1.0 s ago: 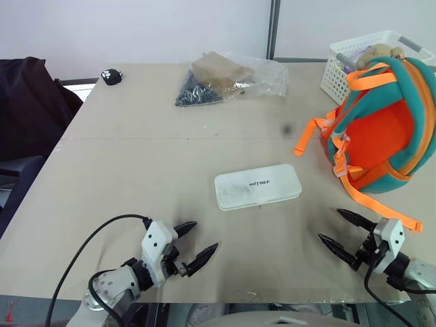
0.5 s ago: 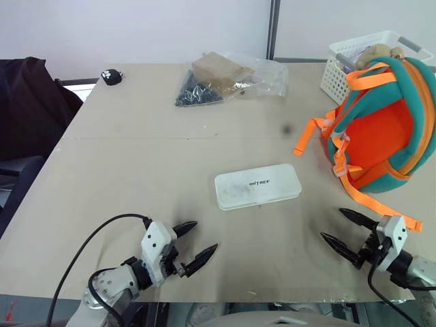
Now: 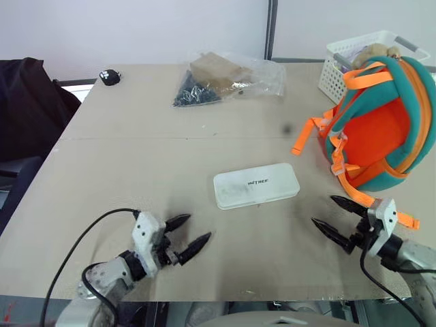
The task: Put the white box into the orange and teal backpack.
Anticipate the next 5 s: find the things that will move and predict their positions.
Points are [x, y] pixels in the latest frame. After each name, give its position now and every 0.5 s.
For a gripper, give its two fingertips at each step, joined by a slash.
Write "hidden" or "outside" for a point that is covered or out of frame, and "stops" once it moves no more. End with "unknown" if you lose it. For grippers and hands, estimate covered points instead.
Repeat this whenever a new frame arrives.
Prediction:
white flat box: [258, 186] [255, 184] [253, 183] [235, 173] [222, 163] [215, 157] [203, 137] [203, 105] [214, 107] [234, 108] [256, 101]
orange and teal backpack: [381, 127] [381, 125] [381, 123] [381, 121] [379, 118] [377, 111] [349, 114] [326, 128] [328, 130] stops
beige plush keychain: [377, 58] [376, 57] [375, 57] [372, 55] [368, 52] [365, 48] [302, 63] [264, 90] [265, 98] [266, 104] [269, 107]
left gripper: [191, 215]/[211, 232] [214, 198]/[222, 209] [236, 181]/[233, 186] [229, 173]/[225, 178] [214, 165]/[212, 170] [206, 160]/[204, 165] [196, 142]/[193, 147] [199, 112]/[197, 118] [210, 114]/[207, 120] [228, 117]/[223, 121] [263, 111]/[251, 95]
right gripper: [311, 218]/[330, 196] [302, 198]/[312, 185] [293, 178]/[294, 174] [298, 153]/[307, 154] [313, 120]/[331, 126] [324, 76]/[343, 89] [291, 110]/[298, 116] [290, 146]/[295, 150] [286, 147]/[291, 151] [281, 147]/[286, 151] [278, 146]/[284, 151]

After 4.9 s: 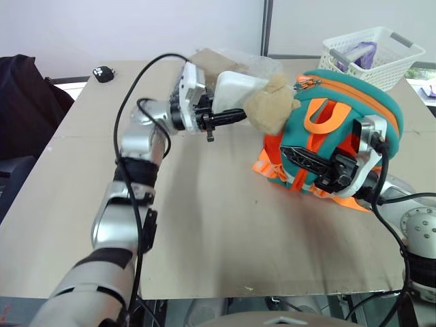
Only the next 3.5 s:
orange and teal backpack: [331, 131] [329, 131] [320, 131] [318, 128] [317, 128] [316, 129] [317, 128] [317, 124]
beige plush keychain: [270, 106] [265, 115] [250, 101] [253, 101] [250, 88] [244, 80] [228, 94] [237, 132]
left gripper: [255, 112]/[243, 95] [294, 109]/[286, 96] [283, 104]/[274, 90] [251, 118]/[241, 96] [272, 117]/[256, 94] [261, 101]/[251, 91] [242, 104]/[234, 97] [248, 143]/[242, 132]
right gripper: [279, 146]/[285, 151] [273, 146]/[279, 151] [268, 150]/[273, 154] [266, 144]/[271, 148] [265, 144]/[270, 149] [263, 146]/[268, 150] [280, 140]/[284, 146] [296, 121]/[298, 130]

